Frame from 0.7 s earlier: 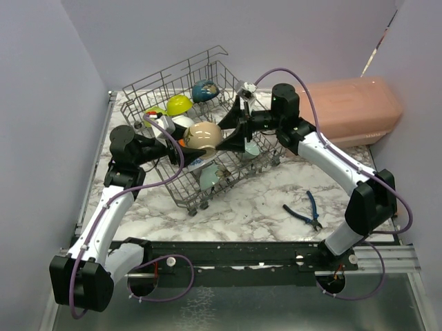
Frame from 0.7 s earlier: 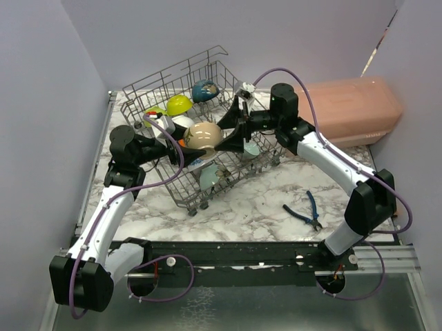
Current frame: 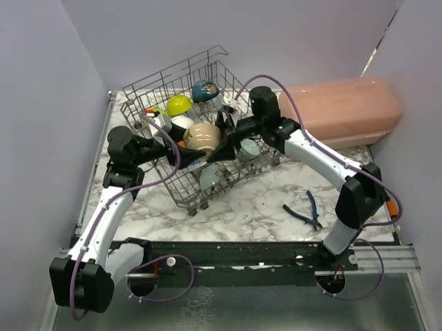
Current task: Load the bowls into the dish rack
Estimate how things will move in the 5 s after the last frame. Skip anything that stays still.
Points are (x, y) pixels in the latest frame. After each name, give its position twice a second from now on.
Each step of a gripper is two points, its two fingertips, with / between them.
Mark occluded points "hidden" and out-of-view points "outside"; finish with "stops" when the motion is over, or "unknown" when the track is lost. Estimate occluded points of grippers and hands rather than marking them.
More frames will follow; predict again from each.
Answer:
beige patterned bowl: (202, 139) (200, 140) (195, 139) (185, 151) (176, 170) (180, 176) (181, 178) (183, 176) (186, 175) (189, 159) (182, 136)
robot's left gripper: (198, 134)/(206, 150) (192, 129)/(205, 149) (162, 110)/(186, 128) (158, 110)/(184, 127) (158, 110)/(184, 128) (158, 111)/(184, 128) (160, 111)/(185, 129) (160, 111)/(185, 129) (144, 115)/(172, 123) (148, 122)/(173, 121) (157, 116)/(180, 111)
robot's right gripper: (207, 158)/(204, 145) (204, 157)/(202, 147) (196, 154)/(200, 149) (176, 166)/(183, 161) (174, 179)/(180, 173) (175, 188)/(183, 181) (177, 182)/(186, 174) (177, 184)/(178, 183) (184, 176)/(184, 176) (193, 153)/(193, 153) (183, 131)/(183, 131)

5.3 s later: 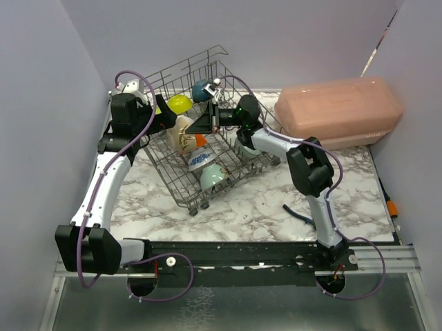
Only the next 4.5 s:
beige patterned bowl: (182, 135) (219, 100) (223, 108) (226, 114) (225, 112) (225, 111) stops
robot's left gripper: (154, 121)/(176, 115) (160, 119)/(180, 112) (182, 115)/(204, 113) (186, 114)/(209, 116) (187, 114)/(209, 117) (196, 108)/(215, 120) (212, 98)/(227, 112) (222, 108)/(223, 109) (216, 104)/(216, 105) (204, 99)/(204, 99)
robot's right gripper: (186, 131)/(186, 131) (220, 98)/(221, 98) (229, 104)/(229, 104) (226, 108)/(226, 108) (228, 103)/(228, 103) (227, 103)/(227, 103) (226, 103)/(226, 103) (226, 103)/(226, 105) (242, 113)/(245, 123) (262, 105)/(275, 114)

